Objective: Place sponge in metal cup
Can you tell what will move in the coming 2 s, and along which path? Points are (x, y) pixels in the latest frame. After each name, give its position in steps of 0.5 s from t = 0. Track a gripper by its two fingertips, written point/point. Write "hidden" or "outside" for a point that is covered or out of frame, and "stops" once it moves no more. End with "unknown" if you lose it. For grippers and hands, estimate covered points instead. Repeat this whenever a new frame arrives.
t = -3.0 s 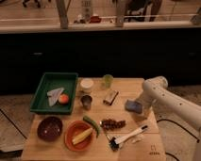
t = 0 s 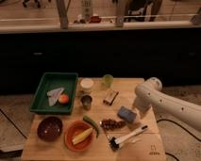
robot's right gripper: (144, 121)/(133, 109) (144, 124)/(129, 108) (143, 125)/(129, 108) (139, 124)/(128, 106) (135, 124)/(127, 105)

